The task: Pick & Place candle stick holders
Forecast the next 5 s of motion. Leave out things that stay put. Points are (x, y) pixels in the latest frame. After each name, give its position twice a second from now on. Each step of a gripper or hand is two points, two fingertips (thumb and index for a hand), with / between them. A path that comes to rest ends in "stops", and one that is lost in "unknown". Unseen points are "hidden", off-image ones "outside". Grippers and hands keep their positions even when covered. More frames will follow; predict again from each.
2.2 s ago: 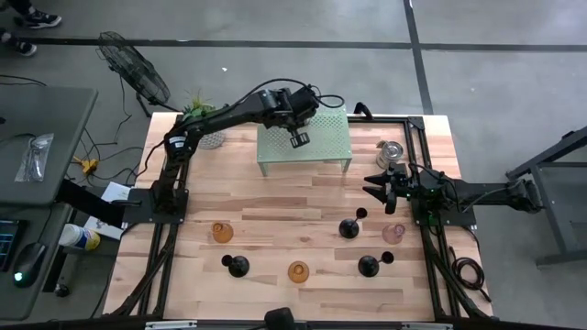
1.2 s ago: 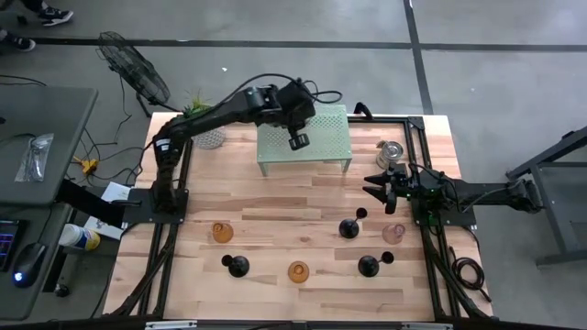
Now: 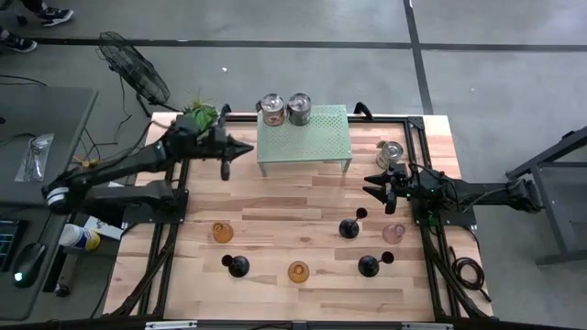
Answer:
robot's left gripper: (253, 146)/(253, 146) (243, 154)/(243, 154) (236, 158)/(236, 158) (232, 162)/(232, 162) stops
robot's right gripper: (362, 188)/(363, 180) (362, 188)/(363, 180) (362, 188)/(363, 180) (362, 188)/(363, 180) (362, 188)/(363, 180) (362, 188)/(363, 180) (362, 188)/(363, 180) (362, 188)/(363, 180) (362, 188)/(363, 180) (362, 186)/(363, 178) (367, 170)/(371, 161)

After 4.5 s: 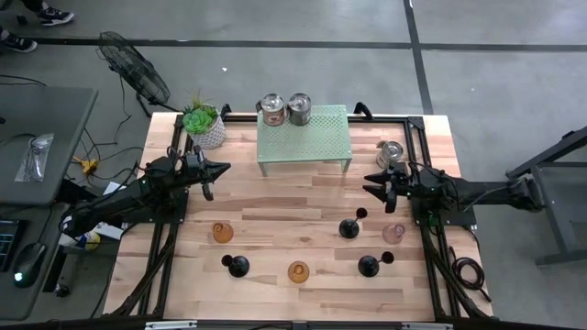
silver glass jar candle holder: (390, 154) (390, 154) (390, 154) (389, 154) (389, 154) (388, 154) (387, 154) (386, 154) (382, 144) (373, 119) (353, 111)
hand on the left: outside outside outside outside (400, 328)/(425, 328) (398, 328)/(425, 328) (395, 328)/(425, 328) (399, 328)/(428, 328) (405, 328)/(434, 328) (408, 328)/(440, 328) (379, 328)/(403, 313)
robot's right gripper: (362, 186)/(363, 178) (367, 170)/(371, 161) (382, 153)/(391, 149) (387, 153)/(399, 150) (383, 154)/(405, 152) (380, 154)/(403, 152) (378, 156)/(399, 155) (379, 155)/(398, 153) (381, 147)/(400, 144) (369, 122)/(387, 114) (348, 110)/(361, 96)

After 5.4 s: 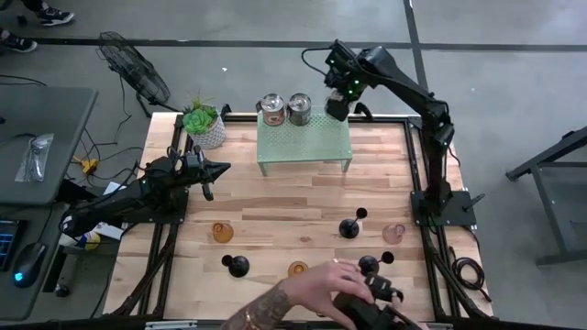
hand on the left: (355, 328)/(372, 301) (340, 326)/(358, 300) (338, 325)/(354, 299) (338, 325)/(354, 299) (338, 326)/(353, 299) (339, 327)/(355, 300) (344, 328)/(363, 305) (358, 328)/(389, 323) (374, 328)/(399, 328) outside outside
hand on the right: (380, 313)/(395, 295) (368, 310)/(382, 292) (365, 310)/(381, 293) (365, 310)/(381, 293) (365, 310)/(381, 294) (365, 311)/(382, 294) (372, 314)/(389, 299) (394, 328)/(411, 321) outside outside outside
robot's right gripper: (336, 111)/(346, 95) (329, 115)/(338, 98) (329, 118)/(337, 101) (328, 117)/(337, 100) (327, 117)/(337, 100) (326, 117)/(338, 100) (326, 114)/(338, 97) (339, 119)/(356, 104) (365, 145)/(383, 131) (388, 185)/(398, 165) (411, 221)/(408, 197)

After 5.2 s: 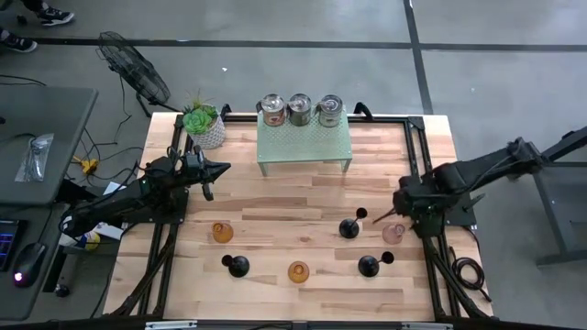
robot's right gripper: (410, 229)/(402, 206) (405, 240)/(395, 217) (400, 241)/(397, 217) (399, 241)/(399, 220) (397, 237)/(399, 222) (399, 237)/(402, 224) (396, 235)/(405, 226) (394, 232)/(405, 226) (396, 233)/(404, 227) (400, 233)/(408, 227) (407, 231)/(414, 226)

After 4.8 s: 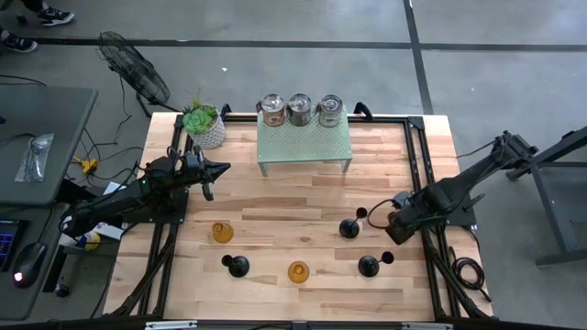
pink glass candlestick holder: hidden hidden hidden (362, 151) (337, 132) stops
robot's right gripper: (404, 232)/(412, 226) (410, 217)/(418, 211) (395, 188)/(404, 184) (363, 150)/(372, 147) (338, 130)/(347, 128) (333, 129)/(343, 127) (335, 124)/(344, 122) (333, 125)/(342, 123) (332, 124)/(343, 121) (328, 120)/(341, 117) (331, 116)/(345, 113)

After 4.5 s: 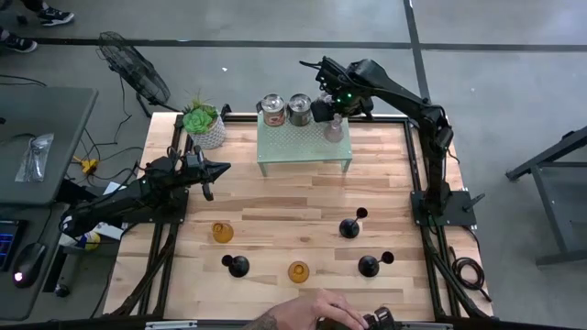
robot's right gripper: (328, 120)/(341, 117) (331, 116)/(345, 113) (340, 126)/(353, 118) (361, 141)/(373, 130) (373, 164)/(382, 153) (383, 178)/(391, 168) (381, 190)/(386, 178) (374, 194)/(378, 182) (358, 203)/(360, 188) (326, 234)/(325, 217) (323, 273)/(318, 256)

